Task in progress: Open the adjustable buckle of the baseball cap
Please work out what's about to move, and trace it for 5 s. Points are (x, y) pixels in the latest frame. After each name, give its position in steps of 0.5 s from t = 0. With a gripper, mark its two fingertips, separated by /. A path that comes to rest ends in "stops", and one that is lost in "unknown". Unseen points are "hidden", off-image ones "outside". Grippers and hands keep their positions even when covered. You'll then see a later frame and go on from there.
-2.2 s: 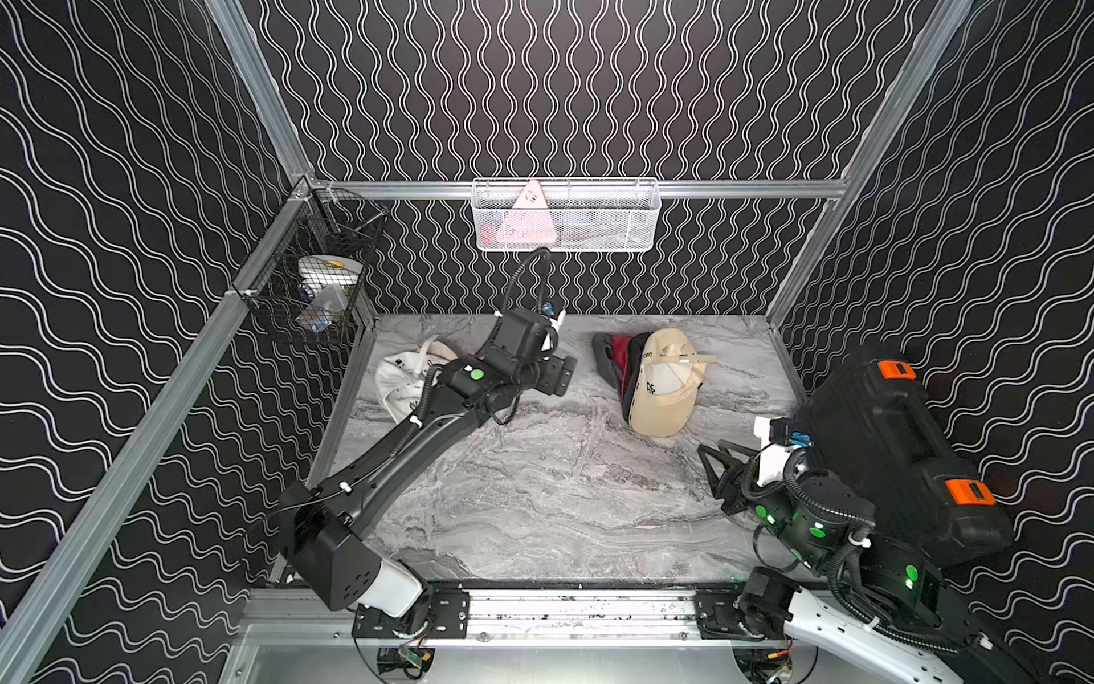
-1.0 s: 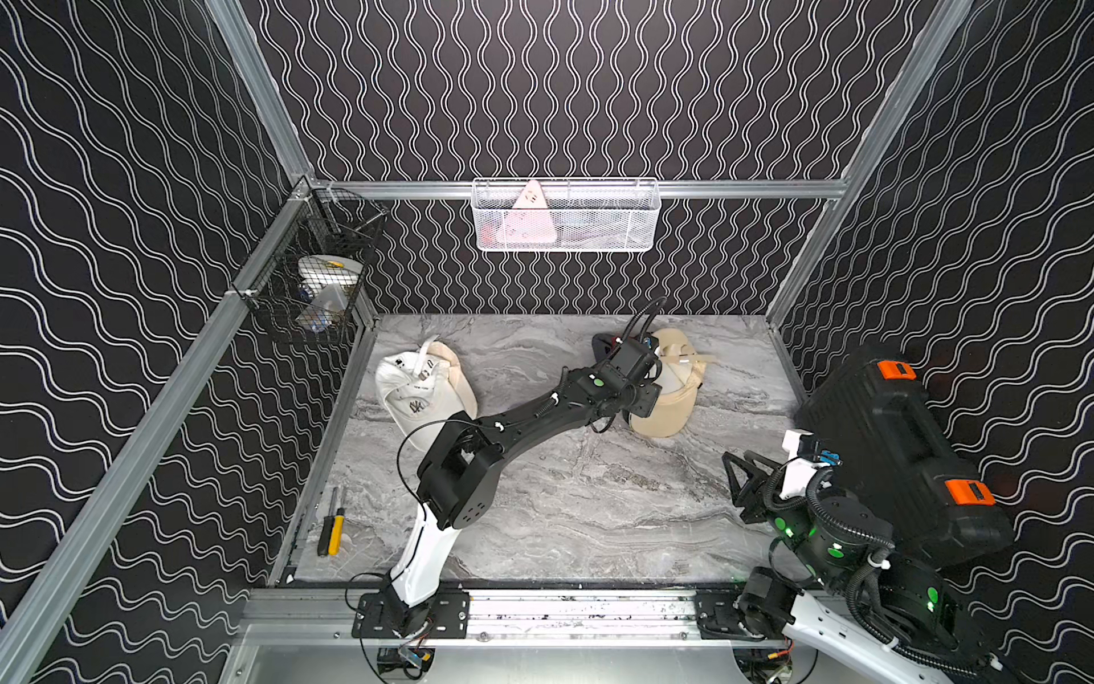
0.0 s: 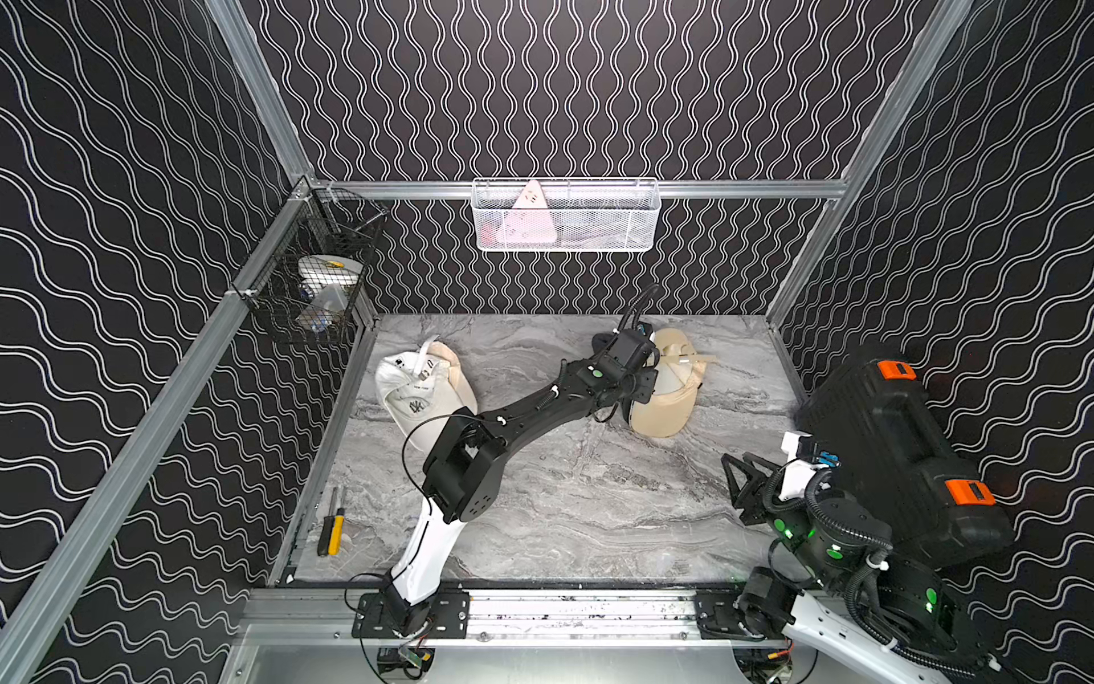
beige baseball cap: (667, 381) (667, 381) (662, 381) (643, 393) (623, 399) (602, 406) (587, 411) (591, 414) (596, 417) (597, 422) (602, 433)
robot's left gripper: (632, 372)/(653, 379) (640, 382)/(649, 385) (638, 381)/(640, 382) (614, 395)/(616, 396) (576, 404)/(579, 405) (549, 416)/(552, 417) (548, 423)/(550, 424) (552, 422)/(555, 423) (558, 431)/(560, 432) (553, 445)/(555, 446) (554, 458)/(557, 459)
robot's right gripper: (724, 456)/(744, 455) (723, 457)/(743, 455) (722, 456)/(742, 455) (727, 452)/(749, 452) (671, 433)/(695, 431) (659, 369)/(675, 376) (645, 403)/(655, 411) (633, 388)/(641, 397) (628, 380)/(632, 386) (634, 374)/(634, 374) (646, 392)/(647, 391)

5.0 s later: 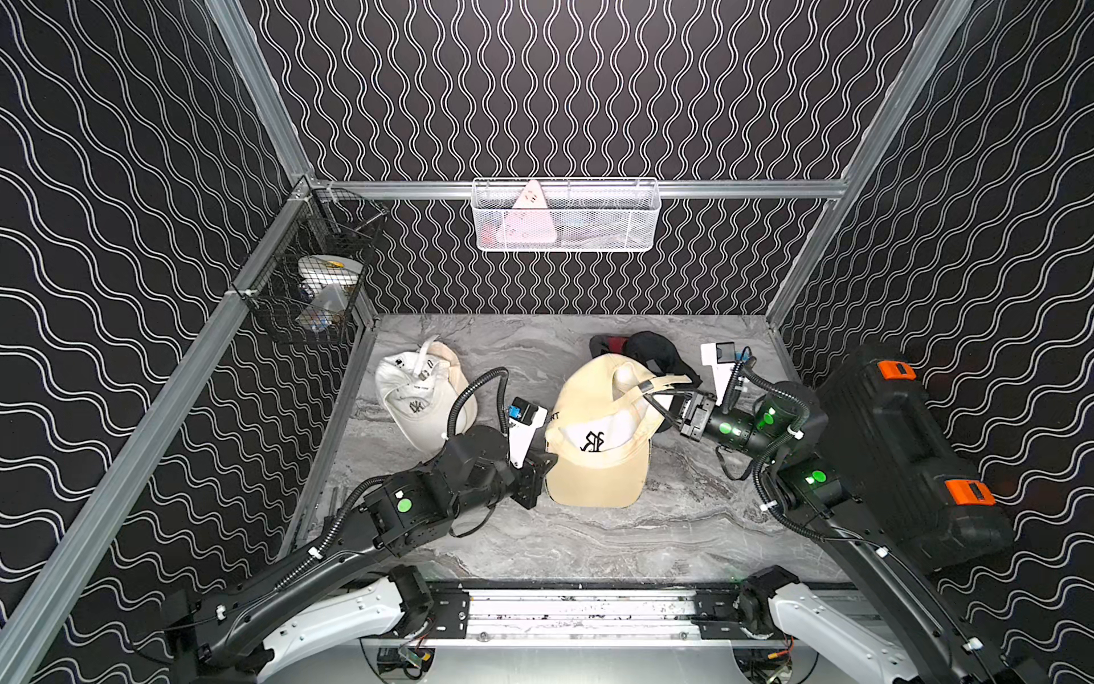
beige baseball cap: (602, 433) (610, 439) (616, 447) (642, 426) (631, 451) (620, 471) (614, 478) (617, 484) (606, 497) (615, 489) (615, 494)
robot's left gripper: (554, 458)/(557, 459) (568, 467)/(570, 469) (572, 476)/(575, 478) (565, 484)/(580, 497) (574, 457)/(603, 487) (607, 415)/(640, 448) (609, 414)/(642, 448) (618, 402)/(653, 433) (629, 413)/(640, 423) (634, 420)/(635, 421) (617, 432)/(618, 434)
robot's right gripper: (646, 392)/(647, 391) (650, 388)/(650, 388) (667, 386)/(669, 386) (672, 385)/(673, 385) (665, 399)/(665, 398) (634, 430)/(635, 429) (630, 437)/(631, 436) (621, 452)/(621, 450) (618, 453)/(618, 452) (622, 450)/(623, 449) (626, 446)/(627, 445)

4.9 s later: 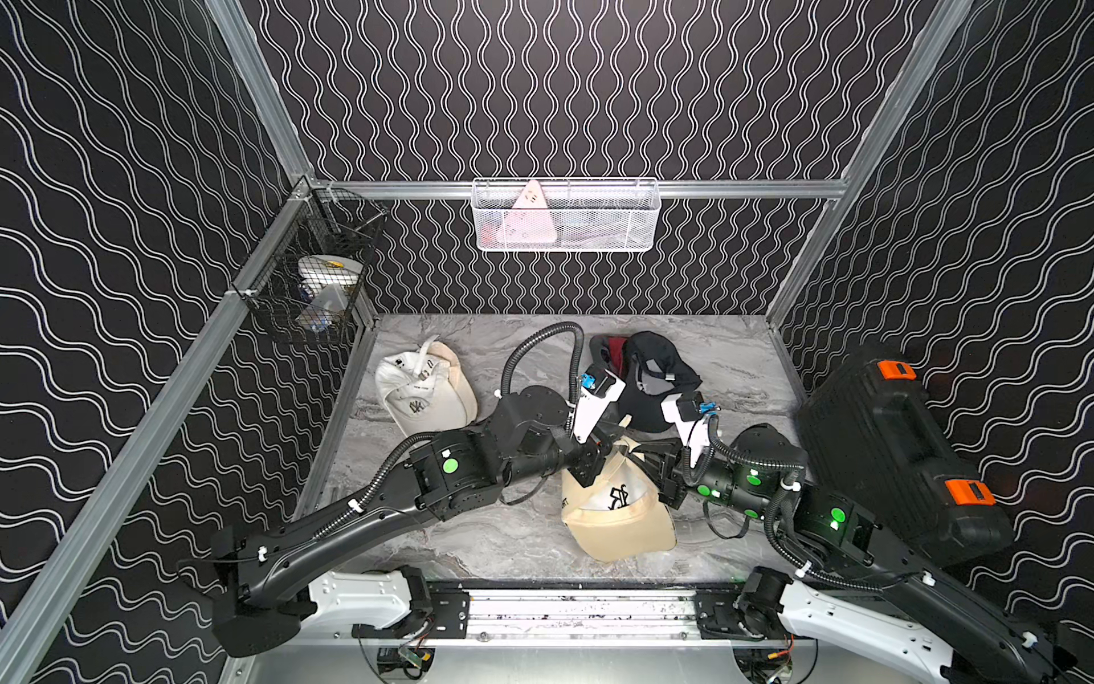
beige baseball cap: (615, 496) (613, 489) (612, 474) (611, 474) (605, 481) (605, 483) (605, 487) (602, 496) stops
robot's left gripper: (621, 429)/(622, 430) (605, 443)/(607, 444) (573, 428)/(594, 445) (581, 432)/(608, 456) (593, 426)/(618, 449) (608, 436)/(611, 438) (607, 443)/(609, 445) (603, 455)/(604, 456) (605, 459)/(606, 461) (593, 454)/(610, 473) (601, 447)/(618, 466)
robot's right gripper: (626, 448)/(627, 447) (626, 440)/(627, 439) (626, 434)/(627, 433) (622, 430)/(623, 429) (617, 435)/(618, 435) (622, 438)/(623, 437) (623, 450)/(628, 446) (613, 457)/(622, 449) stops

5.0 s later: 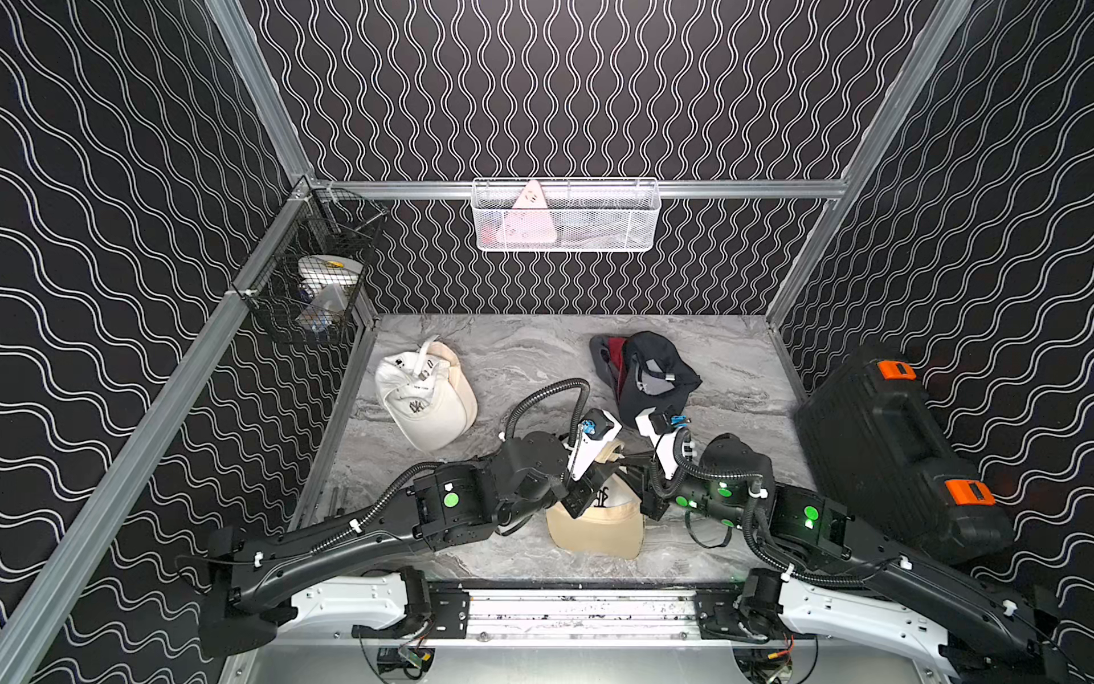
beige baseball cap: (597, 501) (597, 500) (598, 500) (601, 499) (603, 501) (612, 504) (618, 497) (622, 491) (613, 500) (586, 490) (569, 457)
robot's left gripper: (601, 447)/(618, 466) (612, 457)/(616, 461) (612, 458)/(614, 460) (610, 459)/(611, 461) (612, 463)/(613, 464) (614, 471)/(616, 473) (611, 475)/(612, 477) (600, 468)/(602, 470) (600, 457)/(601, 459) (589, 420)/(591, 422) (563, 385)/(564, 386)
robot's right gripper: (610, 463)/(611, 462) (613, 461)/(614, 460) (612, 460)/(613, 459) (612, 459)/(615, 456) (613, 460)/(616, 457) (622, 459)/(623, 458) (634, 451)/(636, 450) (653, 443)/(654, 443) (648, 450)/(650, 449) (648, 458)/(659, 453) (654, 460)/(666, 455)

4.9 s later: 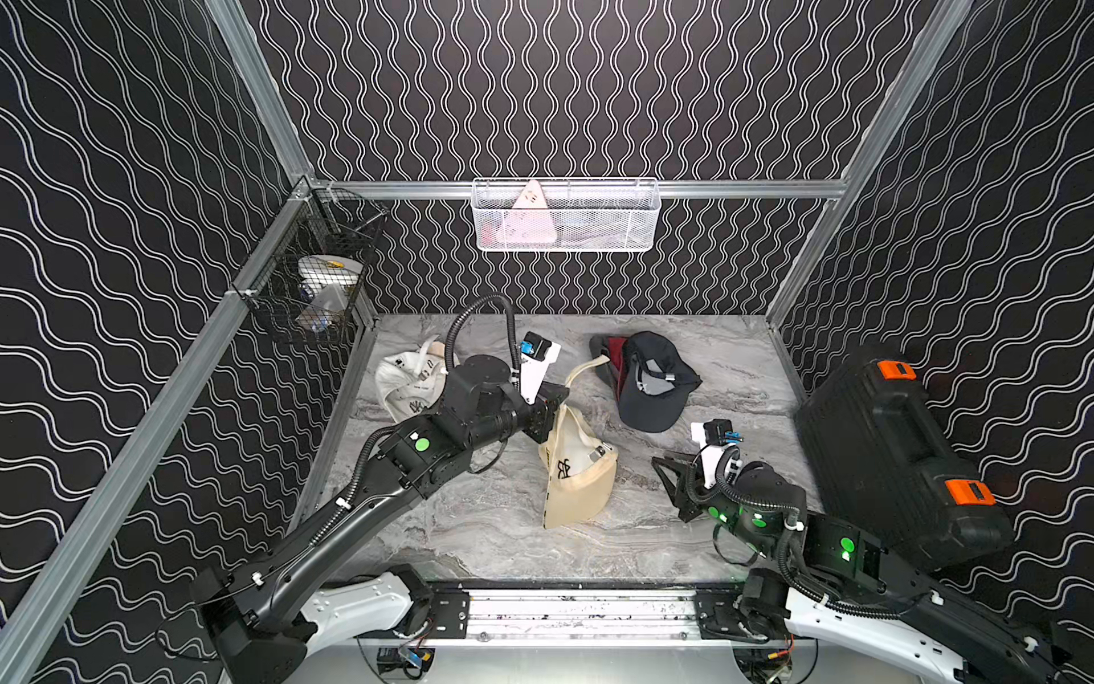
beige baseball cap: (576, 465) (540, 427) (500, 400) (460, 390) (440, 391) (431, 394) stops
robot's left gripper: (566, 390)/(568, 391) (536, 358)/(537, 358) (485, 323)/(486, 323) (438, 313)/(439, 312) (402, 307)/(411, 304) (465, 318)/(504, 323) (522, 345)/(555, 357) (569, 362)/(599, 377) (591, 367)/(619, 381) (604, 369)/(631, 382) (613, 374)/(638, 386)
robot's right gripper: (653, 460)/(664, 455) (664, 460)/(676, 455) (663, 460)/(675, 455) (663, 457)/(676, 452) (662, 458)/(675, 452) (658, 459)/(671, 453) (672, 458)/(685, 453) (717, 454)/(731, 451) (724, 460)/(740, 458) (739, 459)/(756, 457) (735, 465)/(752, 463)

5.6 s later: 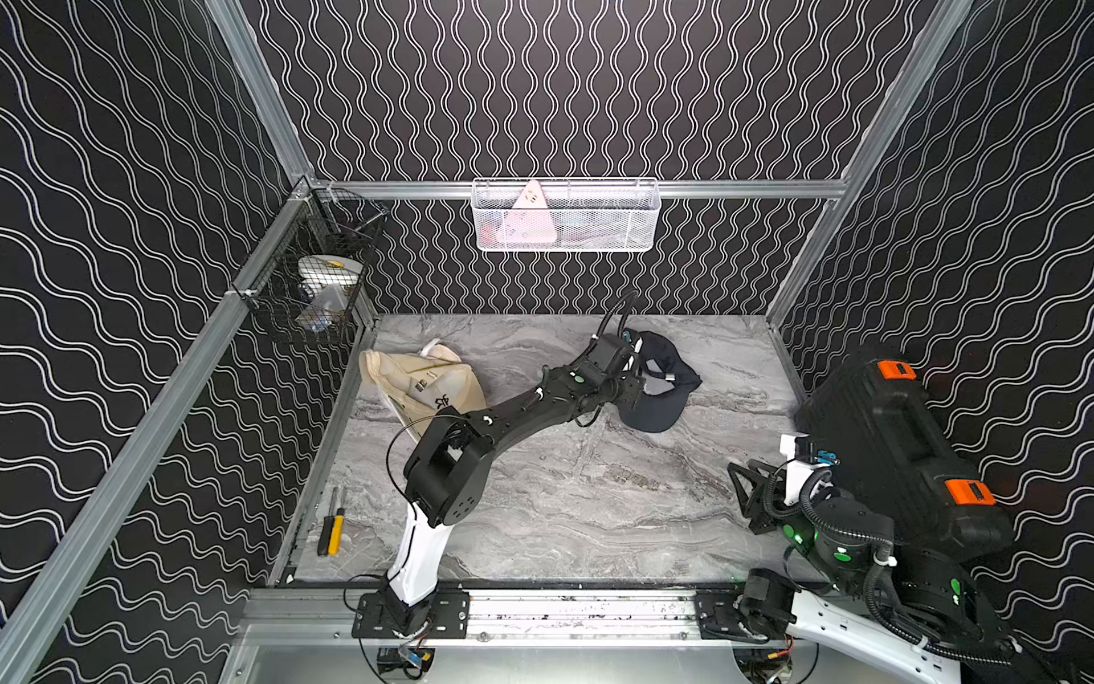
dark navy baseball cap: (656, 380) (656, 380) (656, 380) (655, 378) (653, 376) (651, 374) (644, 379) (629, 390) (608, 404) (594, 418) (585, 429)
robot's left gripper: (618, 377)/(642, 387) (616, 375)/(639, 383) (620, 379)/(638, 385) (629, 381)/(636, 383) (632, 377)/(634, 378) (628, 376)/(630, 377) (621, 387)/(623, 388) (601, 404)/(603, 405) (576, 424)/(578, 425) (559, 443)/(561, 444) (552, 448)/(554, 450)
robot's right gripper: (730, 466)/(748, 463) (730, 466)/(749, 463) (731, 466)/(750, 463) (732, 466)/(750, 463) (730, 465)/(749, 462) (728, 465)/(747, 462) (728, 463)/(747, 460) (723, 462)/(743, 459) (720, 461)/(740, 458) (697, 463)/(718, 459) (666, 446)/(688, 444)

